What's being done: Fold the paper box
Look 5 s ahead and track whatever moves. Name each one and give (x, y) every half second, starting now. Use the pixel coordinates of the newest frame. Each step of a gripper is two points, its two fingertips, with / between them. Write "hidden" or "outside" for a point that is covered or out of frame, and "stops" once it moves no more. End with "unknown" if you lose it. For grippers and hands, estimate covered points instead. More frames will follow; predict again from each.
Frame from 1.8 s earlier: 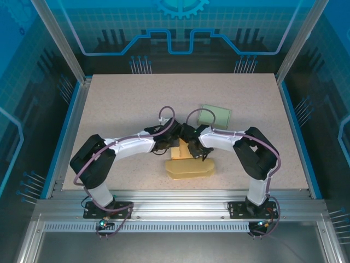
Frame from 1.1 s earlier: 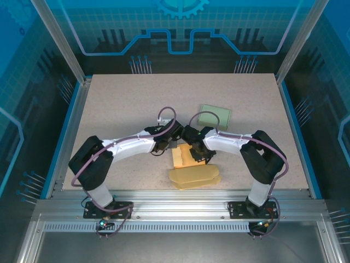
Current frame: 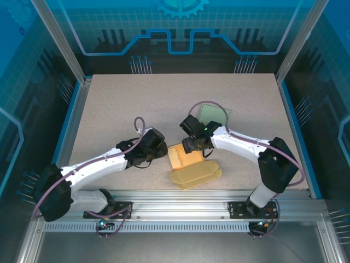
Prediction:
yellow paper box: (192, 167) (192, 166) (186, 170) (179, 166) (172, 156) (174, 150) (176, 148) (177, 146) (177, 145) (175, 141) (174, 138)
robot's left gripper: (153, 151)/(163, 148) (163, 157)/(174, 155) (165, 161)/(169, 161) (163, 155)/(164, 156) (163, 143)/(163, 144) (176, 133)/(178, 136) (186, 117)/(191, 133) (185, 114)/(191, 126) (186, 123)/(189, 131) (187, 125)/(187, 126) (186, 122)/(187, 126)
robot's right gripper: (189, 147)/(205, 142) (200, 139)/(221, 135) (203, 141)/(224, 137) (207, 138)/(228, 136) (211, 135)/(232, 134) (211, 135)/(232, 134) (212, 135)/(233, 135) stops

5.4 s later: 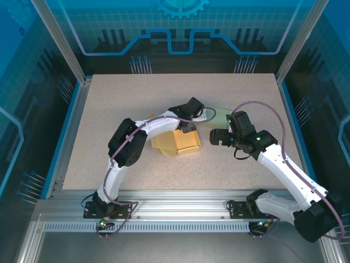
yellow paper box: (174, 138) (174, 137) (174, 137) (173, 137) (172, 137) (176, 138) (179, 139) (183, 140) stops
robot's left gripper: (185, 111)/(189, 125) (153, 99)/(172, 106) (141, 134)/(159, 131) (151, 135)/(155, 135) (157, 124)/(157, 124) (170, 120)/(171, 121) (180, 120)/(180, 120) (180, 120)/(180, 129) (154, 106)/(169, 122) (149, 130)/(162, 133) (158, 130)/(167, 133)
robot's right gripper: (214, 136)/(234, 137) (212, 137)/(232, 138) (210, 137)/(230, 138) (211, 138)/(230, 138) (213, 132)/(231, 133) (207, 130)/(222, 131) (211, 133)/(223, 134) (204, 140)/(215, 139) (204, 135)/(217, 132) (202, 132)/(213, 130) (199, 130)/(209, 128)

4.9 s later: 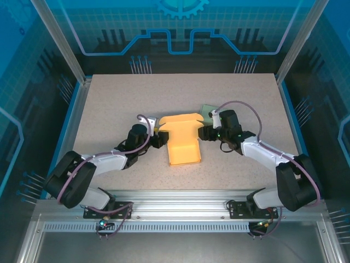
yellow paper box: (183, 138) (183, 137) (183, 135) (183, 129) (183, 124) (185, 124) (187, 125) (188, 125) (186, 126) (185, 126) (185, 131)
robot's left gripper: (157, 129)/(167, 132) (162, 131)/(166, 133) (170, 127)/(170, 128) (171, 120)/(171, 120) (170, 114)/(171, 114) (171, 114)/(171, 114) (172, 117)/(172, 117) (172, 118)/(172, 118) (172, 118)/(172, 118) (172, 119)/(174, 119) (172, 126)/(174, 126)
robot's right gripper: (200, 131)/(210, 128) (197, 129)/(204, 128) (198, 129)/(200, 128) (198, 122)/(201, 122) (193, 116)/(201, 115) (194, 115)/(202, 114) (196, 115)/(206, 114) (197, 114)/(207, 113) (200, 114)/(203, 114) (198, 119)/(200, 118) (199, 126)/(201, 125)

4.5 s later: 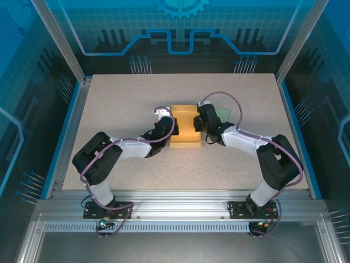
yellow paper box: (185, 126) (185, 131) (185, 136) (184, 136) (182, 133) (183, 137) (182, 142) (178, 145) stops
robot's left gripper: (172, 120)/(174, 119) (172, 126)/(174, 126) (172, 133)/(174, 133) (170, 130)/(173, 131) (168, 127)/(171, 127) (169, 133)/(172, 134) (165, 133)/(173, 137) (150, 133)/(162, 138) (139, 132)/(150, 133) (144, 149)/(153, 152) (156, 149)/(162, 152)
robot's right gripper: (198, 119)/(200, 119) (199, 126)/(201, 126) (199, 135)/(201, 134) (196, 128)/(198, 127) (194, 123)/(196, 122) (195, 130)/(198, 129) (192, 136)/(194, 135) (190, 137)/(192, 136) (187, 139)/(194, 135) (193, 137)/(204, 132) (197, 138)/(208, 134)

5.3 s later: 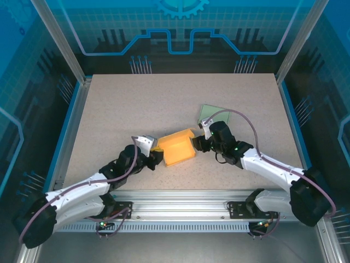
yellow paper box: (177, 147) (174, 143) (171, 139) (168, 136) (169, 135) (169, 136) (168, 136) (169, 133) (172, 126) (173, 128) (172, 133)
robot's left gripper: (159, 149)/(163, 151) (162, 147)/(163, 148) (165, 144)/(165, 144) (168, 138)/(168, 138) (143, 130)/(148, 131) (150, 127)/(155, 129) (146, 125)/(153, 127) (153, 124)/(153, 124) (158, 117)/(158, 117) (160, 122)/(160, 122) (160, 134)/(162, 134)
robot's right gripper: (195, 139)/(203, 135) (191, 136)/(198, 133) (190, 133)/(191, 133) (188, 134)/(188, 133) (189, 133)/(189, 132) (189, 133)/(189, 133) (189, 133)/(189, 133) (188, 131)/(188, 130) (187, 120)/(187, 120) (187, 121)/(187, 121) (188, 132)/(188, 132)

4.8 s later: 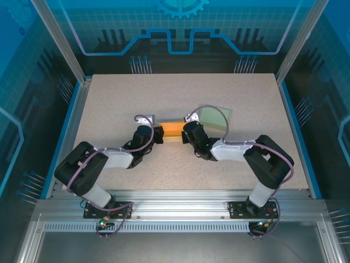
yellow paper box: (172, 131) (171, 135) (171, 136) (171, 136) (171, 139) (173, 141) (175, 140) (177, 140) (178, 140) (178, 140) (173, 142)
robot's left gripper: (161, 128)/(161, 128) (157, 139)/(164, 139) (147, 138)/(159, 139) (150, 121)/(162, 123) (168, 128)/(175, 129) (171, 130)/(178, 130) (172, 130)/(178, 130) (172, 131)/(180, 131) (158, 124)/(168, 125) (155, 139)/(163, 140) (155, 137)/(159, 137)
robot's right gripper: (188, 127)/(188, 127) (187, 134)/(187, 134) (187, 135)/(188, 135) (187, 135)/(187, 135) (186, 137)/(188, 136) (184, 140)/(193, 136) (186, 146)/(205, 138) (194, 133)/(212, 129) (187, 130)/(203, 128) (183, 133)/(198, 133) (181, 134)/(192, 137)

